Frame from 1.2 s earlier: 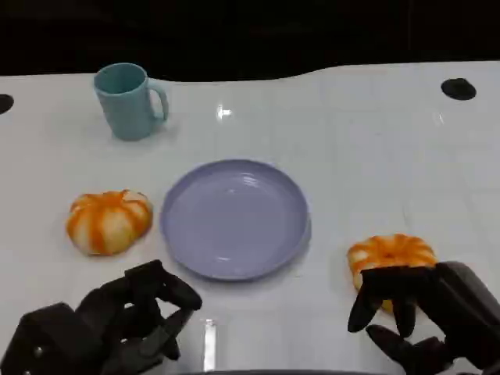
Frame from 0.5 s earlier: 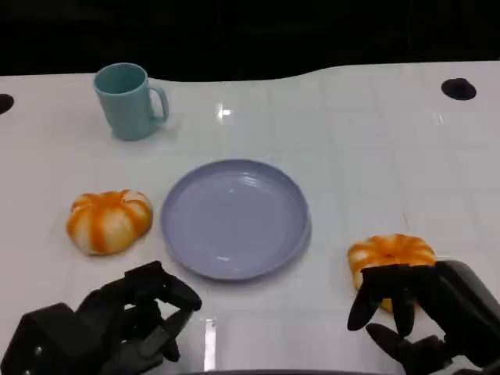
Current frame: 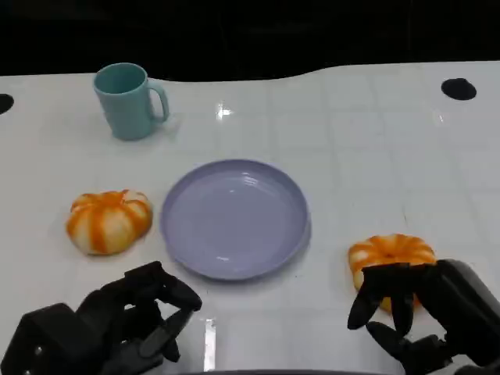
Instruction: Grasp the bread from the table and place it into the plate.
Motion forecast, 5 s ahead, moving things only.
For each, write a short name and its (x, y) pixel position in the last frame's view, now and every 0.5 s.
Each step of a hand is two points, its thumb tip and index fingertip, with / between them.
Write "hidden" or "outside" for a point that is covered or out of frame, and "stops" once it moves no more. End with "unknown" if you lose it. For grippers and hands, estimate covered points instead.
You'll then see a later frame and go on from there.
orange striped bread roll: (392, 273) (392, 273) (392, 273) (392, 273) (391, 271) (387, 267) (376, 253) (375, 229) (352, 201) (295, 187) (248, 191)
left robot hand: (187, 312)/(198, 304) (188, 312)/(198, 305) (189, 312)/(199, 305) (190, 312)/(200, 305) (192, 312)/(202, 305) (195, 312)/(205, 305) stops
right robot hand: (369, 326)/(352, 325) (378, 312)/(346, 269) (402, 319)/(362, 234) (400, 317)/(362, 236) (395, 311)/(362, 238) (385, 300)/(362, 238) (367, 277)/(353, 242) (366, 256)/(357, 224) (343, 229)/(335, 197) (290, 216)/(281, 185) (243, 215)/(228, 183)

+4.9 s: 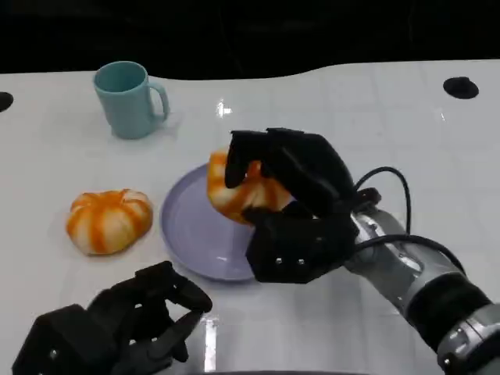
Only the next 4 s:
orange striped bread roll: (249, 186) (245, 209) (242, 223) stops
right robot hand: (245, 213)/(231, 184) (238, 220)/(217, 180) (245, 233)/(217, 183) (273, 256)/(237, 199) (316, 293)/(278, 234) (351, 293)/(331, 290) (382, 310)/(367, 319) (387, 324)/(373, 332) (387, 327)/(373, 334)

